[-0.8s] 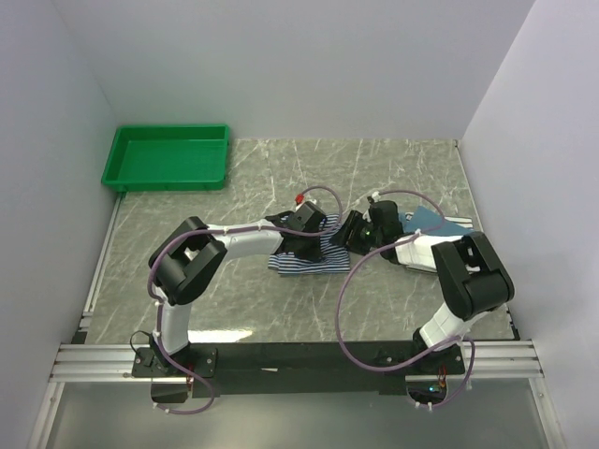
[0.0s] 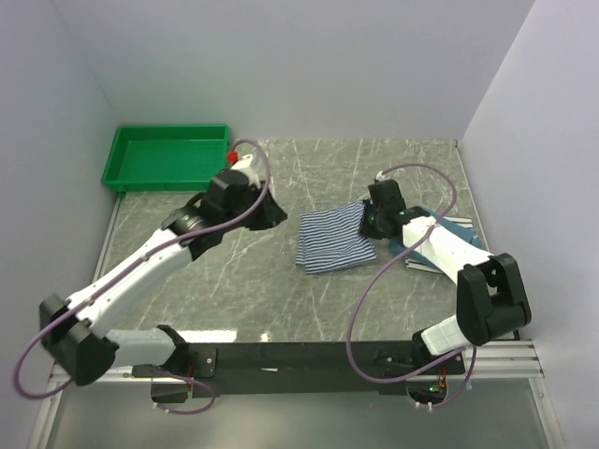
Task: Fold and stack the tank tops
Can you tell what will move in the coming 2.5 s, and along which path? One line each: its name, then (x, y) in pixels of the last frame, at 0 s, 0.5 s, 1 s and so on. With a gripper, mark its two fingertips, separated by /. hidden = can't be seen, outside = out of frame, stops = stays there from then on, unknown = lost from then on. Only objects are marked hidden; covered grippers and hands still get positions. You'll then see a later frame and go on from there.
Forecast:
blue and white striped tank top: (334, 238) (379, 230) (409, 235) (430, 238) (434, 238) (439, 238)
robot's left gripper: (283, 217)/(287, 216) (268, 251)/(272, 251) (268, 252)/(272, 252) (269, 255)/(273, 255) (262, 248)/(267, 248) (250, 237)/(256, 236)
robot's right gripper: (362, 232)/(362, 232) (403, 224)/(403, 224) (452, 218)/(452, 218) (448, 233)/(472, 253) (366, 205)/(395, 215) (333, 233)/(361, 236)

